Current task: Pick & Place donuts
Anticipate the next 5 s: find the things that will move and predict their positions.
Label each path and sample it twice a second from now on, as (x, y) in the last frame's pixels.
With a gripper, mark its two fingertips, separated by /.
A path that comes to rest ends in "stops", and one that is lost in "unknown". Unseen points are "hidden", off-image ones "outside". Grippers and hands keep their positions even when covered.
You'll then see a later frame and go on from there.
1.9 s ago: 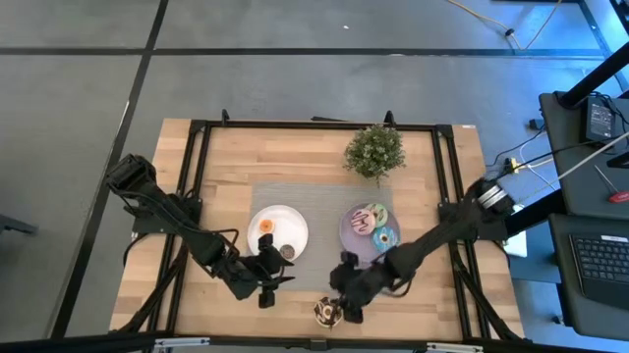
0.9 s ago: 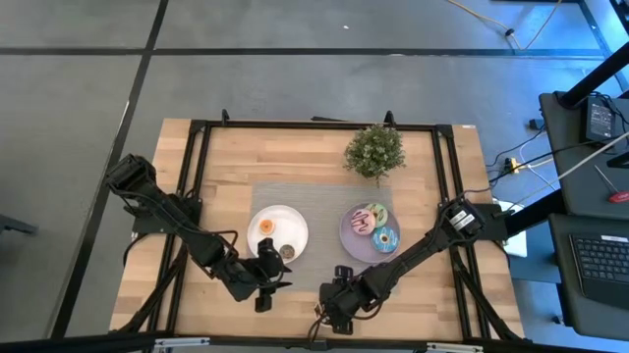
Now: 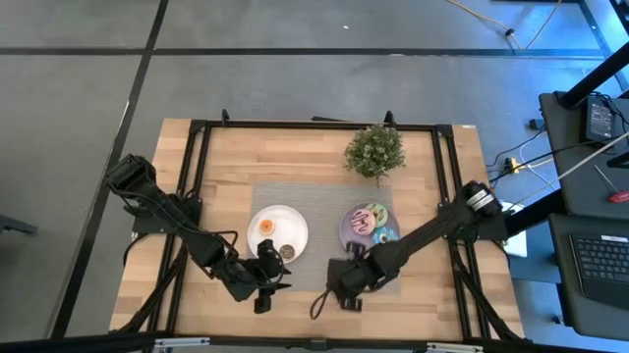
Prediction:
robot's left gripper: (291, 274)/(291, 285) (292, 273)/(292, 284) (292, 271)/(293, 282) (292, 271)/(293, 282) (292, 272)/(293, 283) (292, 272)/(293, 283) (299, 270)/(299, 282) (306, 273)/(306, 285) stops
robot's right gripper: (342, 285)/(342, 280) (366, 239)/(367, 234) (367, 241)/(369, 237) (369, 243)/(370, 238) (368, 248)/(373, 236) (366, 245)/(372, 232) (356, 254)/(361, 240) (355, 290)/(358, 276) (355, 284)/(360, 273) stops

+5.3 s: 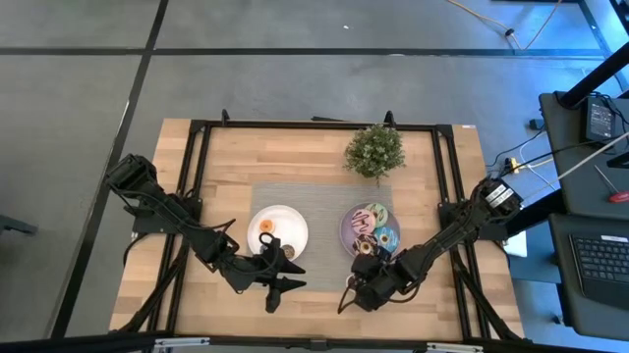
small dark chocolate donut: (354, 282) (354, 282) (353, 282) (344, 282) (325, 283) (317, 283) (315, 281) (314, 279) (311, 267) (305, 253) hidden
robot's left gripper: (306, 273)/(306, 283) (306, 273)/(307, 283) (306, 272)/(307, 282) (307, 272)/(306, 285) (312, 272)/(309, 283) (313, 270)/(311, 280) (313, 273)/(311, 282) (312, 276)/(312, 279) (310, 277)/(309, 279) (293, 243)/(293, 245) (289, 232)/(289, 234)
robot's right gripper: (354, 286)/(361, 271) (353, 281)/(360, 270) (355, 281)/(359, 273) (347, 283)/(348, 277) (321, 282)/(321, 276) (316, 279)/(316, 273) (314, 277)/(314, 271) (314, 277)/(314, 271) (320, 252)/(321, 238) (329, 235)/(332, 222) (332, 235)/(335, 221)

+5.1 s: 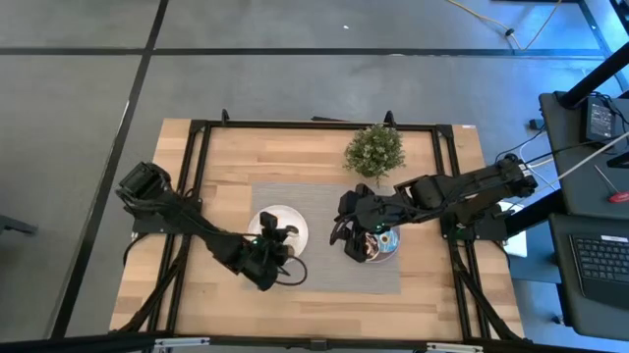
robot's left gripper: (289, 230)/(289, 232) (290, 229)/(290, 231) (290, 226)/(290, 228) (293, 225)/(293, 228) (293, 226)/(293, 231) (292, 226)/(291, 235) (287, 231)/(285, 242) (286, 232)/(285, 245) (279, 233)/(277, 247) (262, 230)/(257, 243) (258, 211)/(252, 224)
robot's right gripper: (332, 235)/(336, 222) (334, 237)/(337, 224) (336, 242)/(339, 228) (339, 243)/(342, 228) (339, 243)/(342, 229) (339, 243)/(342, 229) (339, 243)/(342, 229) (341, 243)/(344, 229) (366, 256)/(368, 241) (390, 276)/(385, 261) (414, 261)/(404, 248)

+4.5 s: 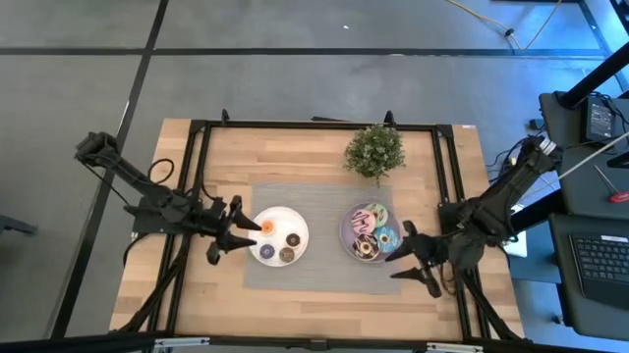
robot's left gripper: (262, 230)/(257, 243) (258, 211)/(252, 224) (261, 207)/(255, 220) (252, 193)/(248, 204) (245, 188)/(241, 199) (247, 185)/(244, 196) stops
robot's right gripper: (390, 276)/(385, 261) (414, 261)/(404, 248) (428, 253)/(417, 240) (423, 242)/(414, 229) (423, 225)/(417, 212) (423, 230)/(416, 216) (421, 239)/(413, 225) (412, 241)/(405, 227) stops

